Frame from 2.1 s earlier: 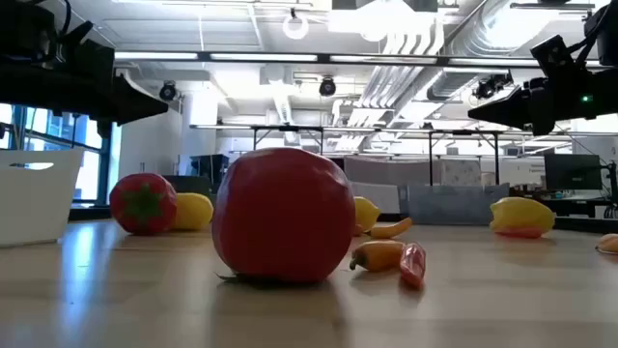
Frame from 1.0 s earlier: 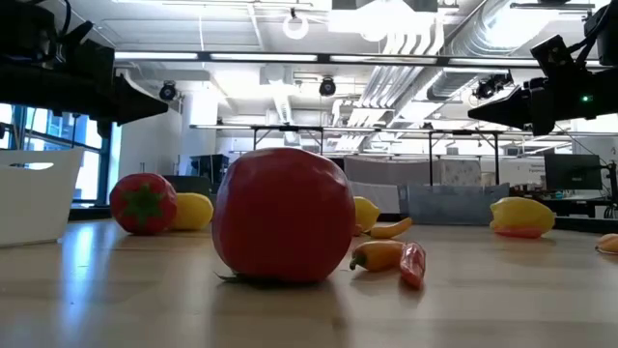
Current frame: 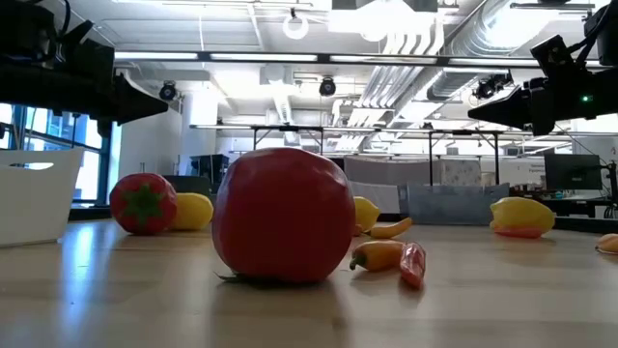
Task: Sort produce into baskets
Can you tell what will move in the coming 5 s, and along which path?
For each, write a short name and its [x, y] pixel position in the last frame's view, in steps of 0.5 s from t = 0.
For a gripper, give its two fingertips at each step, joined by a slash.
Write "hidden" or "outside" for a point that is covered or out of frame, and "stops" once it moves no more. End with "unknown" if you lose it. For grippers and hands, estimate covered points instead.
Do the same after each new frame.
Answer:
yellow lemon: [188, 212] [188, 212] [188, 212] [188, 212] [188, 212] [188, 212] [188, 206] [181, 163] [88, 76] [33, 23] hidden
robot's left gripper: [167, 108]/[167, 108] [169, 88]/[169, 88] [176, 94]/[176, 94] [192, 136]/[191, 129] [202, 167]/[200, 160] [200, 195]/[194, 197] [187, 213]/[182, 217] [215, 162]/[211, 161] [146, 82]/[133, 69] [7, 77]/outside outside

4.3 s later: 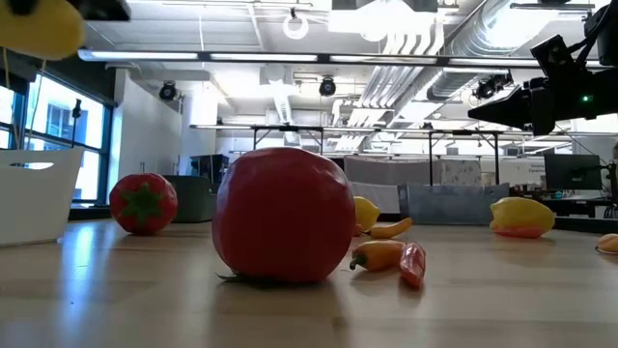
yellow lemon: [522, 217] [522, 217] [522, 217] [522, 217] [522, 217] [522, 217] [522, 217] [522, 217] [522, 217] [532, 216] [483, 177]
robot's left gripper: [53, 41]/[23, 16] outside outside [18, 98]/outside [217, 65]/[215, 60] [273, 76]/[273, 76] [292, 96]/[292, 96] [307, 90]/[307, 90] [306, 95]/[306, 95] [304, 102]/[304, 102] [301, 110]/[301, 110]
robot's right gripper: [469, 116]/[469, 116] [469, 116]/[469, 116] [469, 116]/[469, 116] [469, 116]/[469, 116] [469, 116]/[469, 116] [468, 103]/[468, 103] [470, 115]/[470, 116] [480, 140]/[488, 153] [501, 183]/[508, 185] [515, 215]/[512, 211] [528, 227]/[526, 226]

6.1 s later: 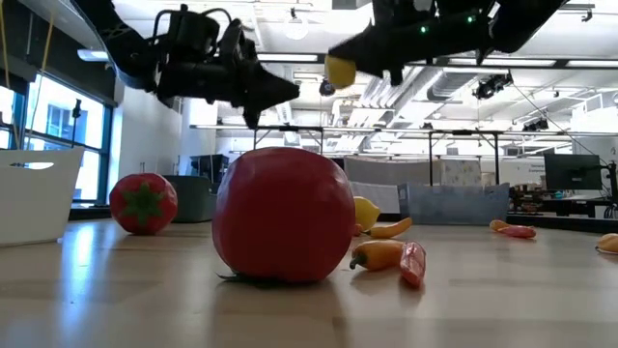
yellow lemon: [340, 70] [337, 45] [336, 24] [331, 20] [303, 20] [263, 16] [157, 41] [31, 75] [14, 126] [4, 142] hidden
robot's left gripper: [300, 91]/[299, 88] [324, 61]/[327, 41] [331, 43]/[334, 19] [334, 34]/[335, 14] [327, 41]/[327, 27] [269, 32]/[266, 17] [157, 61]/[145, 42] [16, 94]/outside outside outside [37, 120]/[7, 87]
robot's right gripper: [330, 54]/[335, 62] [328, 22]/[331, 31] [329, 3]/[331, 13] [321, 3]/[323, 14] outside/[332, 16] [335, 38]/[340, 49] [339, 58]/[339, 59] [339, 58]/[339, 59] [339, 61]/[339, 62] [351, 98]/[353, 102] [364, 163]/[367, 167]

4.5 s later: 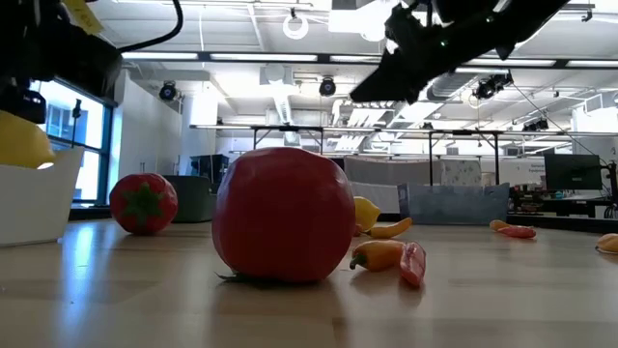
yellow lemon: [356, 215] [356, 215] [349, 186] [342, 158] [334, 130] [324, 105] [323, 101] [246, 77] [170, 53] hidden hidden
robot's left gripper: outside [37, 120]/[7, 87] [182, 89]/[172, 65] [242, 76]/[239, 61] [257, 81]/[254, 63] [302, 102]/[300, 82] [320, 102]/[317, 84] [305, 85]/[302, 74] [202, 55]/[191, 35] outside outside
robot's right gripper: [351, 98]/[353, 102] [364, 163]/[367, 167] [357, 215]/[361, 212] [357, 213]/[360, 212] [338, 137]/[340, 142] [329, 115]/[330, 122] [327, 110]/[328, 117] [326, 110]/[331, 124] [331, 120]/[335, 132] stops

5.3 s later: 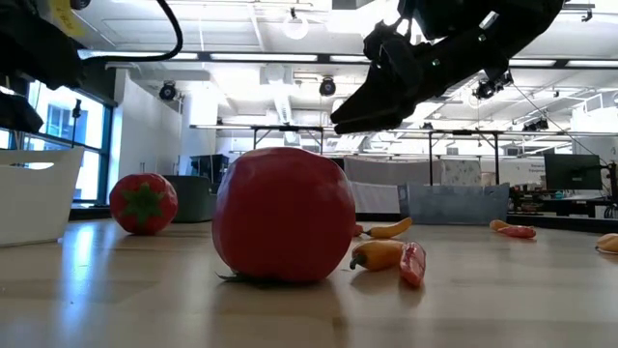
robot's left gripper: outside outside [58, 135]/[55, 134] [68, 158]/[68, 158] [86, 118]/[86, 118] [181, 99]/[181, 99] [199, 107]/[199, 107] [203, 105]/[203, 105] [209, 104]/[209, 104] [231, 99]/[231, 99] [241, 114]/[241, 114]
robot's right gripper: [331, 121]/[335, 132] [332, 124]/[336, 133] [334, 129]/[337, 133] [336, 132]/[337, 133] [337, 136]/[341, 139] [335, 168]/[340, 169] [323, 180]/[324, 178] [318, 197]/[315, 193] [325, 208]/[323, 207] [332, 196]/[332, 196] [325, 188]/[327, 191]

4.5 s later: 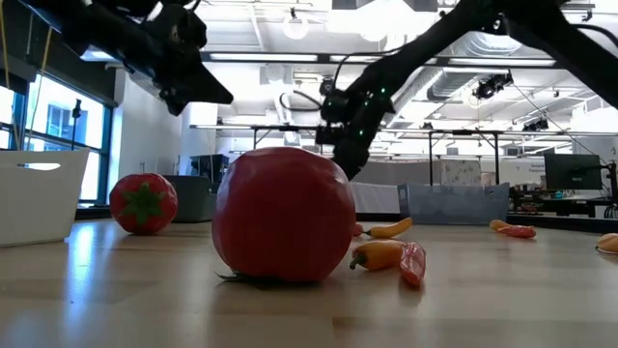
yellow lemon: hidden hidden hidden hidden hidden [269, 123] [267, 97] [267, 83] [270, 82] [248, 83] [220, 84]
robot's left gripper: [231, 99]/[231, 99] [241, 114]/[241, 114] [241, 122]/[241, 122] [247, 115]/[247, 115] [250, 91]/[250, 91] [252, 89]/[254, 80] [252, 75]/[256, 58] [252, 81]/[257, 66] [267, 81]/[272, 68] [267, 85]/[271, 78] [259, 88]/[261, 83]
robot's right gripper: [332, 196]/[332, 196] [325, 188]/[327, 191] [317, 204]/[308, 201] [322, 208]/[320, 209] [289, 153]/[287, 159] [271, 116]/[275, 122] [267, 94]/[274, 99] [266, 79]/[272, 85] [267, 83]/[273, 89] [266, 93]/[276, 102] [278, 121]/[289, 129]

